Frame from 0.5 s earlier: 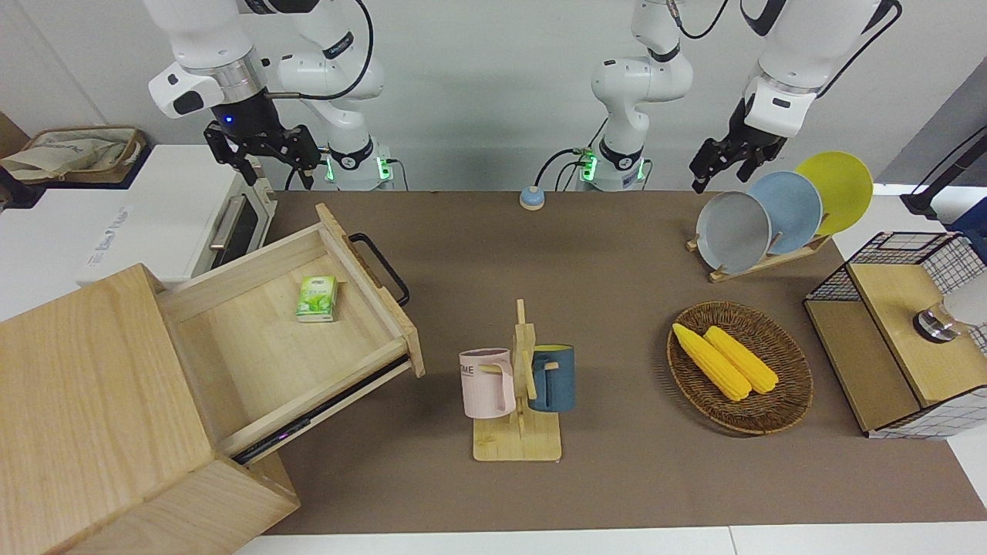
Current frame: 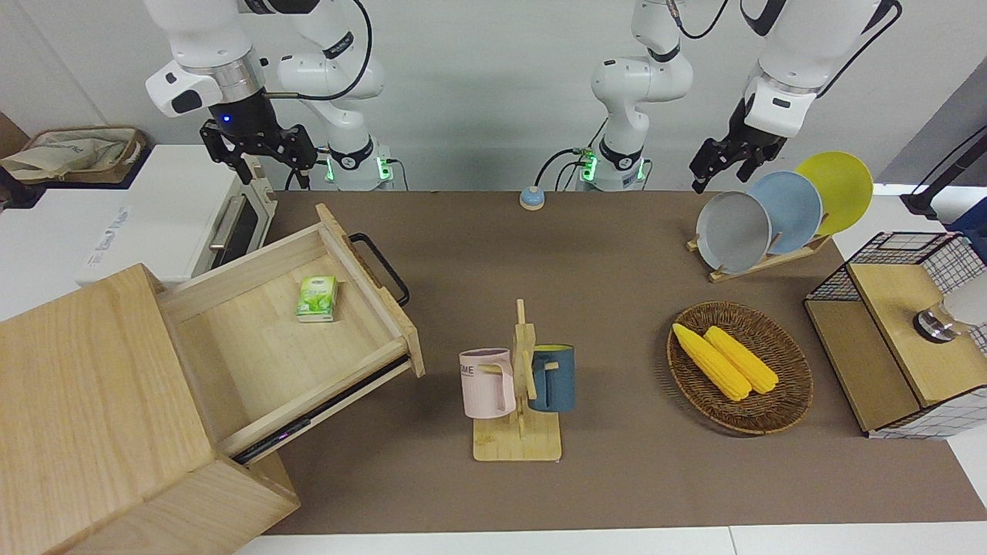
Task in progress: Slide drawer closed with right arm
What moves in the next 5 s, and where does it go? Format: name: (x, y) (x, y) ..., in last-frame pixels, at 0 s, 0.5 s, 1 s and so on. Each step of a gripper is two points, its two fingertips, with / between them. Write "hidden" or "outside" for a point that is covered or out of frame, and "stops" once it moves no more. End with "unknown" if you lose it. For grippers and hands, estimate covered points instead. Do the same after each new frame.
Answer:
robot's right gripper: (250, 182)/(303, 186) (253, 180)/(308, 184) (257, 179)/(311, 183) (277, 181)/(309, 183) (328, 168)/(330, 168) (368, 167)/(368, 167) (408, 197)/(408, 198) (421, 226)/(421, 226) (421, 253)/(422, 254) (408, 273)/(408, 273) (385, 284)/(385, 284)

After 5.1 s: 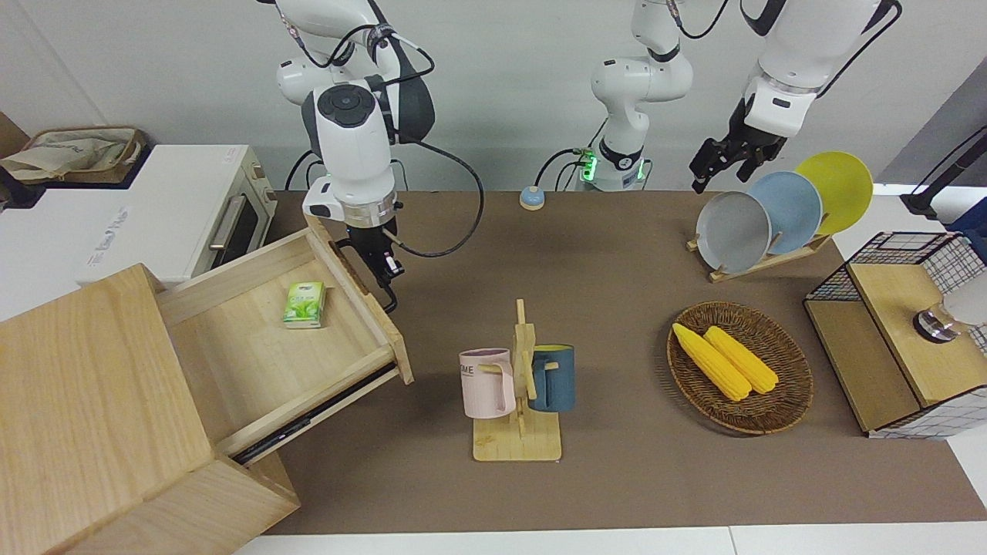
wooden drawer with black handle: (270, 339) (227, 361) (185, 382) (143, 404) (111, 421) stops
small green packet: (304, 305) (260, 327) (216, 349) (175, 369) hidden hidden hidden hidden hidden hidden hidden
robot's right gripper: (382, 285)/(382, 286) (342, 300)/(342, 300) (297, 312)/(297, 312) (249, 318)/(250, 319) (215, 322)/(216, 322) (215, 322)/(215, 323) (252, 290)/(280, 300) (235, 216)/(290, 221) (230, 175)/(285, 177) (245, 175)/(300, 175) (246, 173)/(300, 173)

